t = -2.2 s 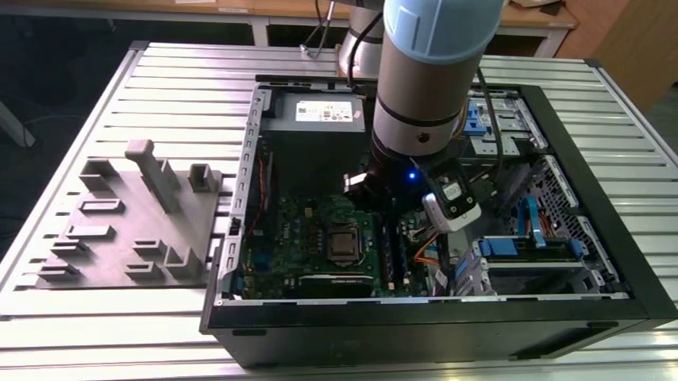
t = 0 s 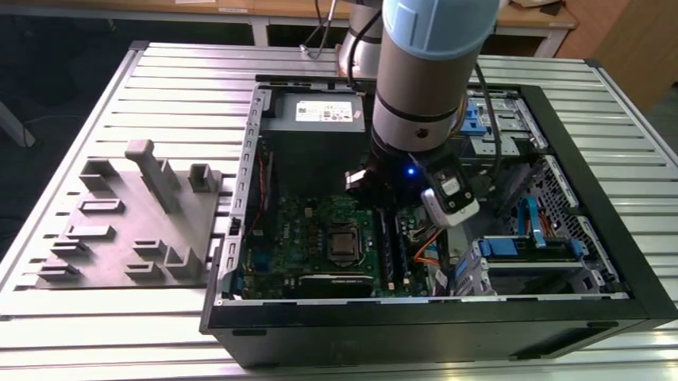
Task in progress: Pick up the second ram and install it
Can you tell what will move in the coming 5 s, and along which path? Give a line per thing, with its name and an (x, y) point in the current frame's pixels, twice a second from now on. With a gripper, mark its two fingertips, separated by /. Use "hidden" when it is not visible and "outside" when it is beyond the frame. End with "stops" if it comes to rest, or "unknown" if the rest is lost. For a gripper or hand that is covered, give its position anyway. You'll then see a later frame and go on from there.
gripper: (393, 222)/(393, 222) (392, 219)/(392, 219) (392, 216)/(392, 216) (391, 214)/(391, 214) (391, 209)/(391, 209) (390, 206)/(390, 206) stops

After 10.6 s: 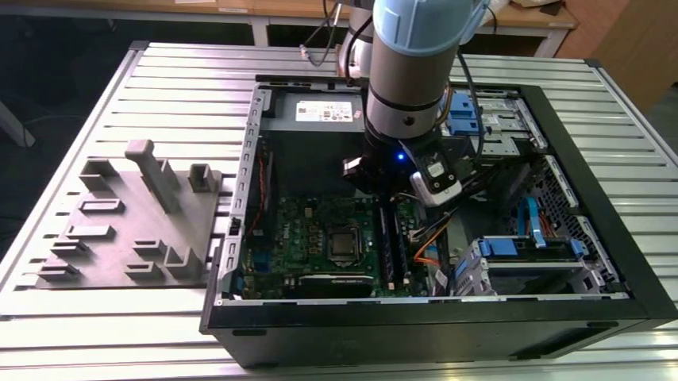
gripper: (387, 208)/(387, 208) (388, 205)/(388, 205) (389, 201)/(389, 201) (389, 199)/(389, 199) (389, 199)/(389, 199) (389, 202)/(389, 202) (390, 207)/(390, 207) (391, 212)/(391, 212) (392, 219)/(392, 219) (393, 226)/(393, 226) (394, 232)/(394, 232)

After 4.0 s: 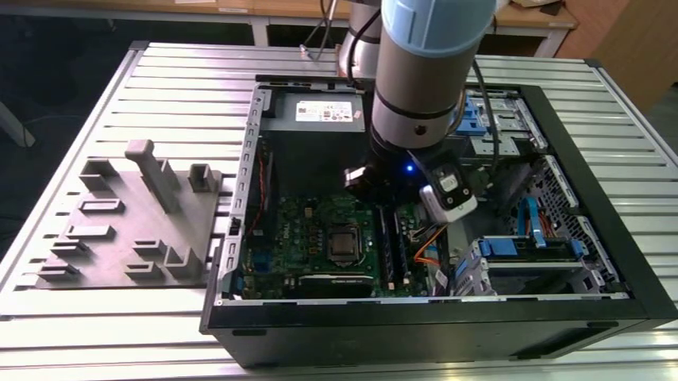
gripper: (392, 219)/(392, 219) (393, 226)/(393, 226) (394, 232)/(394, 232) (395, 238)/(395, 238) (396, 244)/(396, 244) (397, 250)/(397, 250) (397, 255)/(397, 255) stops

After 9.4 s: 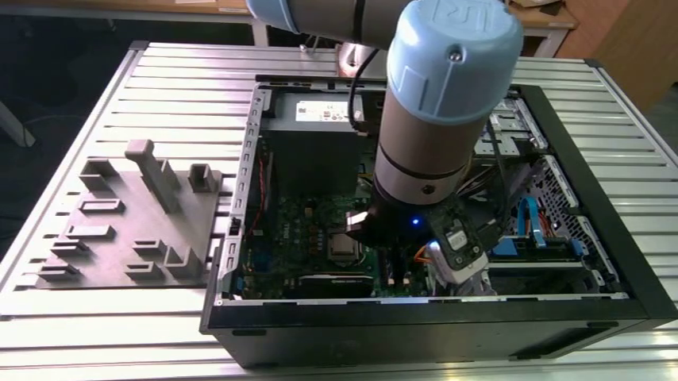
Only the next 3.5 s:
gripper: (396, 259)/(396, 259) (398, 254)/(398, 254) (398, 254)/(398, 254) (397, 248)/(397, 248) (395, 239)/(395, 239) (394, 231)/(394, 231) stops

